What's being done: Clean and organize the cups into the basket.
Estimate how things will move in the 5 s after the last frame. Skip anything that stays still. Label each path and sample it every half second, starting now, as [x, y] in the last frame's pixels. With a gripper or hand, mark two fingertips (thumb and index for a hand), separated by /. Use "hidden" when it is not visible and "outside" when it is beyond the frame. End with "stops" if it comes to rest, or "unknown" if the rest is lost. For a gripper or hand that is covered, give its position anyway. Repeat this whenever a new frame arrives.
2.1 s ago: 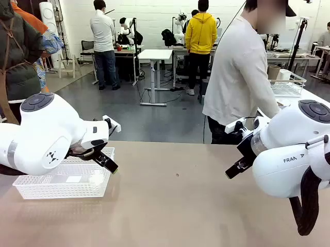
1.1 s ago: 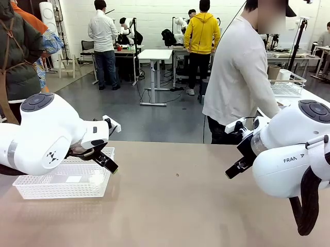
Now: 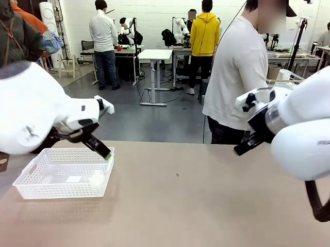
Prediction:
blue cloth: hidden [288, 109] [287, 67] [285, 65] [289, 67] [292, 62] [292, 65] [290, 70] [292, 69] [294, 71] [297, 75]
left gripper: [109, 158]/[107, 156] [85, 149]/[83, 147] [85, 149]/[83, 147] [75, 120]/[66, 125] [35, 101]/[37, 128] outside outside outside outside outside outside
right gripper: [235, 154]/[237, 150] [282, 169]/[279, 163] [277, 169]/[276, 162] [305, 140]/[306, 135] outside outside outside outside outside outside outside
hand on the right: outside outside [285, 57]/[293, 55] outside outside outside outside [276, 65]/[281, 63] [276, 63]/[281, 62] outside outside

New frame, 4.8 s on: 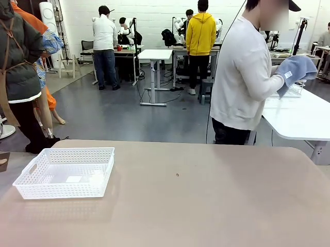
green cup: hidden hidden [300, 74] [300, 75] [301, 76] hidden [296, 79] [291, 85] [270, 140] [265, 171] [268, 177]
blue cloth: [296, 73] [299, 79] [301, 85] [299, 87] [297, 86] [296, 80] [286, 105] [288, 113] stops
hand on the left: outside outside [300, 82]/[306, 81] outside outside outside outside [295, 91]/[296, 95] [263, 144]/[264, 154] [251, 173]/[251, 188] [273, 149]/[270, 158]
hand on the right: outside outside [293, 70]/[302, 66] [292, 72]/[300, 68] [291, 73]/[300, 69] outside [288, 79]/[292, 69] [283, 83]/[287, 77] [283, 96]/[293, 94] [284, 101]/[295, 102] [283, 101]/[291, 103]

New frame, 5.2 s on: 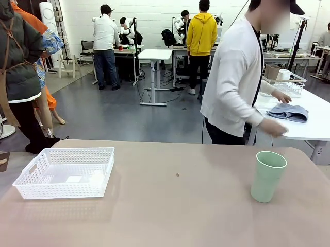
blue cloth: [288, 113] [287, 104] [288, 96] [291, 87] [294, 81] [293, 72] [283, 82] [279, 87] [281, 94] [280, 94] [284, 84]
left gripper: outside outside outside [31, 115]/[6, 125] [26, 128]/[0, 135] [26, 128]/[0, 135] [26, 131]/[0, 137] [24, 145]/[0, 148] [26, 156]/[1, 157] [33, 152]/[4, 155] [33, 152]/[4, 155]
right gripper: outside outside outside outside outside outside outside outside [329, 194]/[321, 179] [326, 197]/[315, 181] [324, 198]/[313, 182]
hand on the left: [286, 129]/[284, 134] [299, 97]/[300, 102] outside outside outside outside outside outside outside outside [289, 70]/[293, 73]
hand on the right: [282, 101]/[289, 102] outside outside outside outside [279, 65]/[287, 55] outside outside [280, 71]/[285, 69] outside outside

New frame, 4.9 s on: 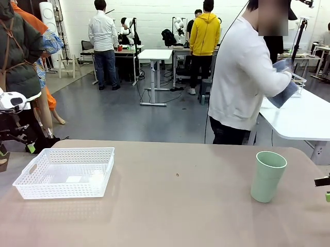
blue cloth: [282, 85] [292, 82] [293, 85] [294, 89] [285, 85] [285, 83] [289, 81] [286, 84] [283, 88] [282, 93] [281, 94]
brown cup: hidden hidden hidden hidden [292, 74] [295, 72] [301, 71] hidden hidden hidden hidden
left gripper: [33, 152]/[4, 155] [33, 152]/[4, 155] [33, 152]/[4, 155] [33, 152]/[4, 155] [33, 152]/[4, 155] [33, 152]/[4, 156] [35, 155]/[5, 159] [39, 160]/[9, 162] [42, 164]/[13, 165] [45, 167]/[17, 167] [48, 169]/[21, 169]
right gripper: [326, 198]/[315, 183] [314, 199]/[305, 180] [300, 196]/[292, 177] [287, 194]/[278, 175] [280, 190]/[273, 171] stops
hand on the left: [288, 69]/[291, 72] [293, 74]/[302, 78] [295, 77]/[302, 81] [297, 81]/[303, 83] [292, 83]/[295, 85] [291, 82]/[295, 84] [295, 79]/[302, 79] outside outside outside outside
hand on the right: outside [278, 69]/[286, 64] [281, 72]/[290, 68] [284, 75]/[294, 71] outside [289, 68]/[305, 76] outside outside outside outside [284, 70]/[290, 73]

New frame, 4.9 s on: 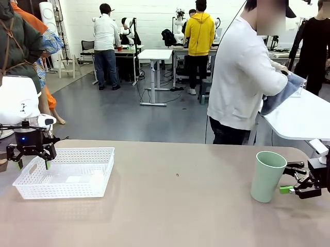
green cup: [268, 177] [268, 177] [267, 177] [266, 177] [265, 178] [263, 179] [262, 180] [262, 180] [265, 178] [278, 164] [303, 130]
white plastic basket: [67, 173] [67, 173] [67, 173] [67, 173] [67, 173] [67, 173] [67, 173] [69, 172] [70, 172] [77, 170] [101, 174]
blue cloth: [281, 93] [282, 96] [281, 96] [280, 95] [279, 95] [279, 96] [277, 99] [286, 88] [289, 83] [289, 89] [287, 89]
brown cup: hidden hidden hidden hidden hidden hidden hidden [291, 69] [292, 68] [296, 76] [297, 74]
left gripper: [48, 169]/[21, 169] [49, 165]/[22, 165] [49, 165]/[23, 165] [49, 166]/[24, 166] [49, 166]/[25, 166] [48, 167]/[26, 166] [46, 168]/[29, 165] [41, 169]/[34, 167] [39, 169]/[36, 168] [45, 166]/[42, 165] [70, 167]/[67, 166]
right gripper: [279, 190]/[273, 171] [279, 190]/[273, 171] [278, 192]/[272, 173] [277, 194]/[270, 174] [271, 195]/[265, 176] [264, 196]/[260, 178] [259, 196]/[257, 180] [259, 196]/[257, 180] [262, 194]/[259, 179] [273, 181]/[271, 166] [298, 145]/[294, 133]
hand on the left: outside outside outside outside outside outside outside [288, 74]/[294, 78] [290, 73]/[297, 76] [294, 79]/[301, 83] [295, 78]/[302, 81]
hand on the right: [284, 70]/[290, 73] outside outside outside outside outside outside outside outside [284, 74]/[293, 71] [285, 72]/[295, 67]

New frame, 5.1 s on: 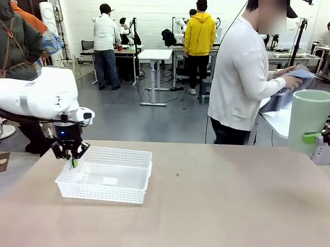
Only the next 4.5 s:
green cup: [308, 123] [311, 119] [310, 120] [310, 120] [310, 120] [308, 119] [239, 86] [220, 110] [200, 133] [185, 152]
white plastic basket: [106, 174] [134, 174] [156, 174] [163, 175] stops
blue cloth: [287, 89] [287, 89] [284, 94] [284, 95] [280, 95] [278, 94] hidden hidden hidden [287, 100]
brown cup: [298, 73] [297, 73] [295, 77] [295, 78] [298, 79] [299, 80] hidden hidden hidden hidden
left gripper: [75, 167]/[72, 166] [100, 168]/[98, 167] [121, 172]/[118, 171] [128, 170]/[125, 169] stops
right gripper: [303, 138]/[299, 127] [306, 133]/[301, 122] [305, 134]/[301, 123] [305, 134]/[301, 123] [305, 134]/[301, 123] [303, 133]/[299, 122] [239, 105]/[238, 94] [222, 128]/[222, 116] [206, 150]/[206, 138] [192, 168]/[194, 155]
hand on the left: [295, 78]/[303, 81] [293, 79]/[299, 83] [292, 80]/[299, 84] [291, 81]/[297, 85] [290, 83]/[295, 88] [287, 85]/[291, 91] outside outside outside outside
hand on the right: [286, 71]/[296, 66] [285, 73]/[294, 69] [284, 75]/[293, 72] [283, 76]/[292, 72] [283, 77]/[292, 73] [284, 78]/[293, 74] outside outside outside outside

